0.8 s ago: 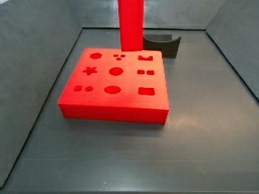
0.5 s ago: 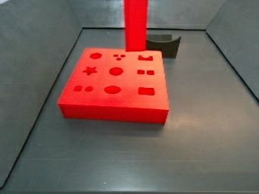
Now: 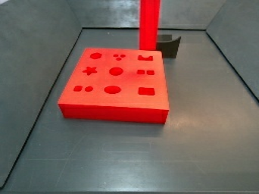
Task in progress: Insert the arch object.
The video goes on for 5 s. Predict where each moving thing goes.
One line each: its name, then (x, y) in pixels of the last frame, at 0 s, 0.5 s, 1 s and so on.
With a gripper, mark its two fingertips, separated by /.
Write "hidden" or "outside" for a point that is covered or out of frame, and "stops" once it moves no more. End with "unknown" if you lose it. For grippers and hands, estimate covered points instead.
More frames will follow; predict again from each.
red arch peg: (150, 17) (152, 21) (152, 25) (150, 28) (148, 30) (147, 30) (145, 31) (146, 31) (151, 32) (148, 36) (143, 40)
red block with shaped holes: (115, 83) (115, 83) (115, 83) (115, 83) (115, 83) (115, 83) (115, 83) (115, 83) (117, 83) (114, 83) (110, 82)
gripper: outside (162, 5)/(145, 5) (155, 8)/(139, 7) (160, 12)/(145, 12) (156, 14)/(140, 14) (157, 13)/(141, 12) (155, 14)/(139, 13) (155, 14)/(140, 13) (161, 16)/(145, 15) (153, 28)/(139, 27) (148, 34)/(133, 33)

